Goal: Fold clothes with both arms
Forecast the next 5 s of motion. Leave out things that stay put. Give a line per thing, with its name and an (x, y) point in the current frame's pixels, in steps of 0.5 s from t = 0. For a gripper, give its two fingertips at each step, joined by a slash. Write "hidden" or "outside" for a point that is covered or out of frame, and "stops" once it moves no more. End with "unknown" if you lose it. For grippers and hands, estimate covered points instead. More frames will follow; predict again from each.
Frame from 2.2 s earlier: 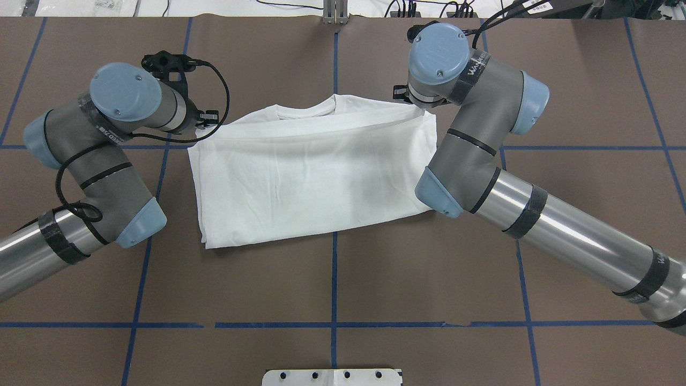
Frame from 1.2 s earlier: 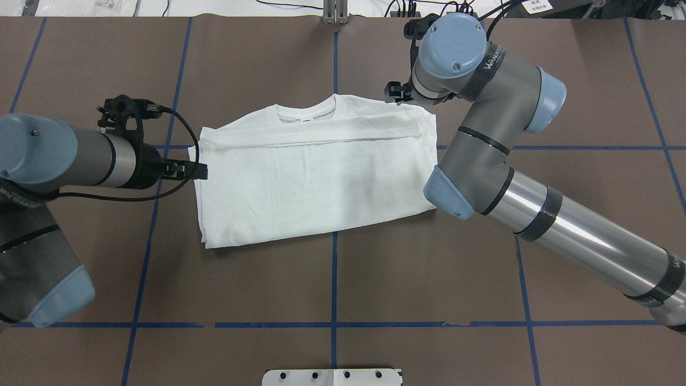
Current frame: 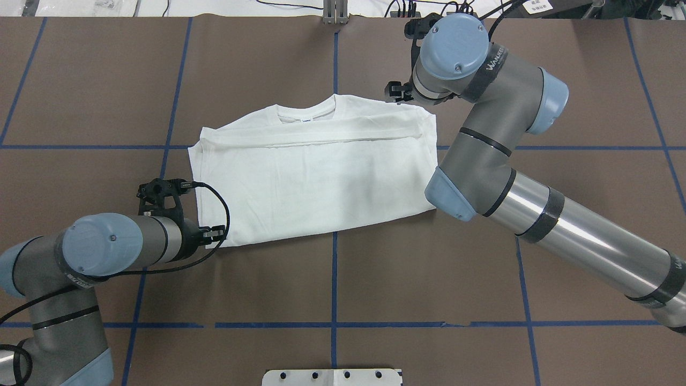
white T-shirt: (313, 172) (313, 172) (313, 172) (303, 169) (273, 157) (241, 137) (226, 127) stops
robot's left gripper: (204, 236)/(225, 234) (209, 242)/(226, 240) (217, 242)/(218, 242) (193, 225)/(194, 225) (135, 141)/(135, 141) (144, 60)/(145, 60) (139, 35)/(144, 37) (120, 40)/(157, 51) stops
robot's right gripper: (399, 100)/(441, 97) (400, 101)/(441, 98) (400, 101)/(441, 98) (400, 101)/(441, 98) (397, 103)/(439, 100) (393, 102)/(434, 100) (380, 107)/(421, 107) (317, 115)/(357, 123) (286, 137)/(319, 146) (283, 149)/(311, 155) (289, 157)/(313, 161)

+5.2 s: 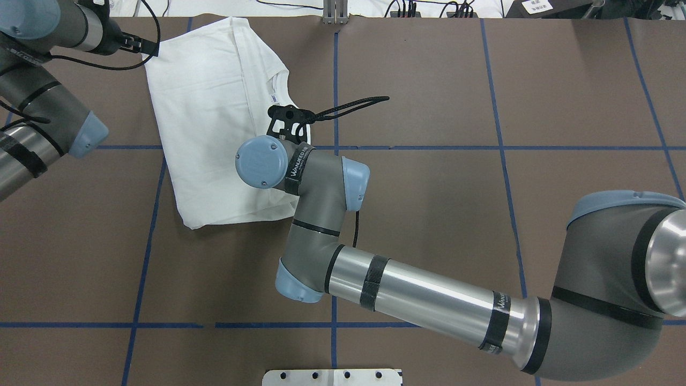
white T-shirt: (225, 127) (225, 127) (225, 127) (226, 127) (234, 129) (274, 151) (310, 181) (312, 193) stops
robot's right gripper: (289, 157)/(313, 161) (292, 161)/(314, 164) (294, 164)/(314, 168) (299, 166)/(309, 167) (307, 162)/(308, 162) (363, 177)/(364, 177) (373, 230)/(374, 230) (362, 249)/(371, 250) (339, 198)/(374, 200) (312, 132)/(351, 135) (321, 93)/(357, 97)

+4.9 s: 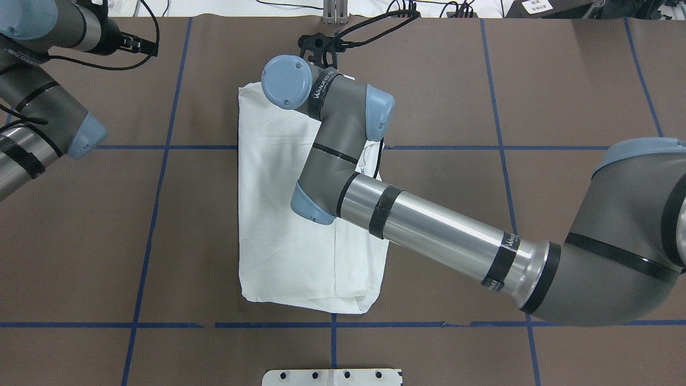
robot's right gripper: (318, 97)/(354, 101) (334, 89)/(369, 92) (328, 87)/(362, 91) (322, 102)/(356, 105) (331, 108)/(364, 109) (343, 109)/(376, 107) (376, 100)/(408, 90) (402, 100)/(435, 87) (341, 119)/(379, 114) (311, 170)/(345, 165) (322, 191)/(348, 187)

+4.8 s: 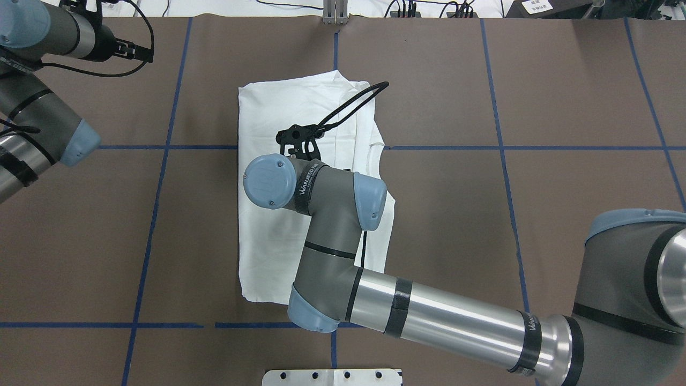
robot's left gripper: (114, 46)/(151, 56) (114, 46)/(151, 57) (114, 46)/(151, 57) (114, 48)/(151, 57) (114, 47)/(152, 57) (115, 49)/(152, 58) (119, 49)/(156, 58) (126, 74)/(163, 80) (160, 163)/(198, 160) (202, 234)/(241, 223) (227, 274)/(265, 264)
robot's right gripper: (316, 184)/(343, 179) (325, 196)/(351, 191) (333, 200)/(348, 197) (346, 207)/(349, 207) (352, 210)/(352, 210) (391, 208)/(393, 207) (372, 207)/(406, 199) (361, 206)/(406, 200) (369, 222)/(414, 225) (377, 228)/(421, 234) (377, 229)/(421, 235)

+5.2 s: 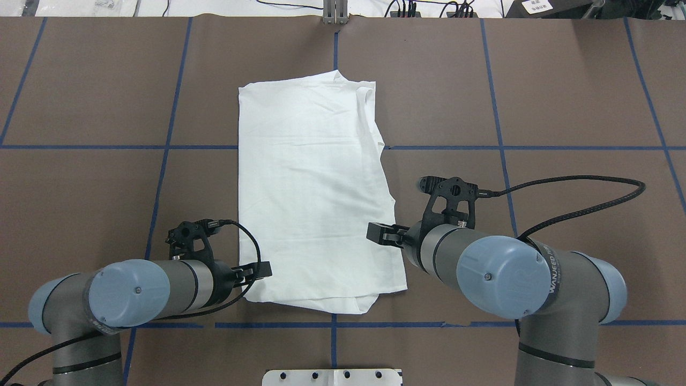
robot's left gripper: (229, 281)/(267, 271) (234, 292)/(269, 284) (244, 295)/(267, 289) (257, 292)/(259, 292) (257, 289)/(259, 288) stops
robot's right gripper: (377, 229)/(421, 235) (377, 231)/(421, 237) (376, 236)/(420, 242) (372, 250)/(414, 261) (369, 274)/(403, 293) (359, 280)/(391, 302) (350, 289)/(378, 310) (347, 293)/(374, 313) (349, 294)/(371, 310) (352, 292)/(366, 303) (354, 290)/(354, 290)

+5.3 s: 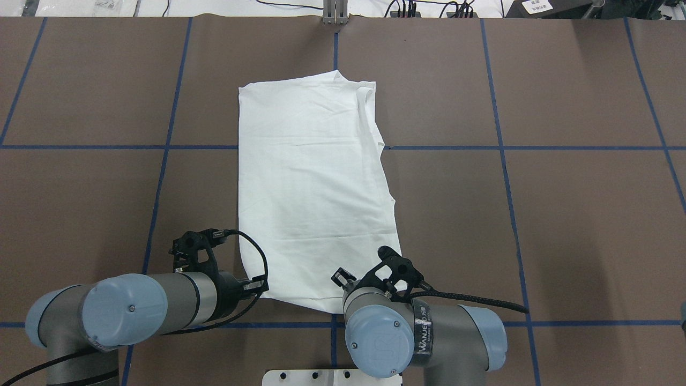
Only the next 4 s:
white T-shirt: (314, 194) (314, 194) (314, 194) (314, 194) (314, 194) (314, 200) (313, 220) (308, 210) (303, 192)
robot's left gripper: (260, 286)/(262, 286) (259, 284)/(261, 284) (259, 284)/(261, 283) (259, 284)/(261, 284) (260, 284)/(262, 284) (261, 284)/(263, 284) (248, 300)/(251, 300) (247, 265)/(249, 264) (232, 173)/(234, 172)
robot's right gripper: (357, 285)/(357, 286) (352, 279)/(368, 292) (352, 278)/(373, 294) (353, 280)/(373, 295) (362, 286)/(363, 288) (365, 279)/(366, 281) (387, 286)/(388, 288) (369, 263)/(371, 264) (344, 186)/(346, 188)

